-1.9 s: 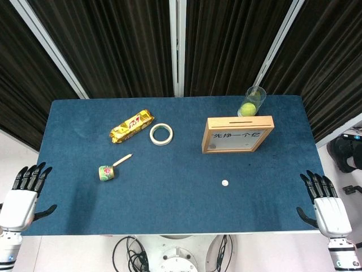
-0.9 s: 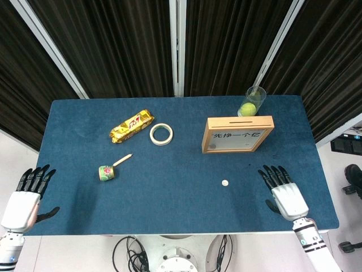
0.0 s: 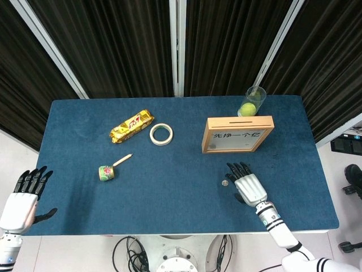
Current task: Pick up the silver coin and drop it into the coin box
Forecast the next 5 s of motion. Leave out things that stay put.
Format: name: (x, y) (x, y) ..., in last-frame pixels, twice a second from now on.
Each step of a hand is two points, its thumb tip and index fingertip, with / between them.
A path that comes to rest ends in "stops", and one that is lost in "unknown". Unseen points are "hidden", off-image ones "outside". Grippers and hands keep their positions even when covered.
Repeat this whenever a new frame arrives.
silver coin: (225, 183) (225, 183) (225, 183) (225, 183) (226, 184) hidden hidden hidden hidden (232, 186) (232, 184)
right robot hand: (235, 194)/(226, 175) (231, 190)/(224, 176) (230, 190)/(224, 180) (228, 188)/(223, 181) (227, 186)/(224, 184) (229, 187)/(227, 184) (231, 188)/(229, 184) (231, 188)/(229, 185) (231, 188)/(229, 185) (232, 188)/(230, 184) (233, 185)/(232, 182)

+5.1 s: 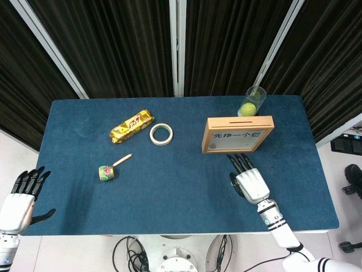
silver coin: (232, 183) (236, 169) (238, 132) (235, 123) hidden hidden hidden hidden hidden hidden (227, 139)
left robot hand: (55, 209)/(50, 172) (55, 210)/(50, 172) (55, 209)/(49, 171) (53, 208)/(47, 169) (52, 206)/(46, 167) (51, 205)/(44, 167) (51, 205)/(45, 167) (51, 205)/(44, 167) stops
right robot hand: (234, 185)/(232, 181) (239, 172)/(237, 167) (240, 136)/(239, 130) (235, 123)/(235, 118) (235, 120)/(235, 116) (243, 121)/(244, 117) (247, 125)/(248, 121) (246, 125)/(247, 121) (244, 125)/(245, 121) (242, 125)/(243, 120) (240, 125)/(240, 117)

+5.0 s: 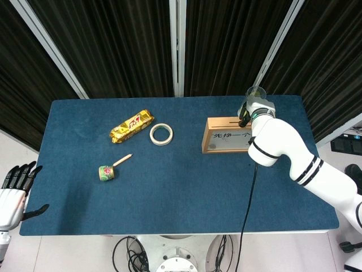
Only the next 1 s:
silver coin: (227, 139) (219, 146) (219, 146)
right robot hand: (240, 125)/(240, 117) (243, 123)/(243, 99) (301, 133)/(305, 95)

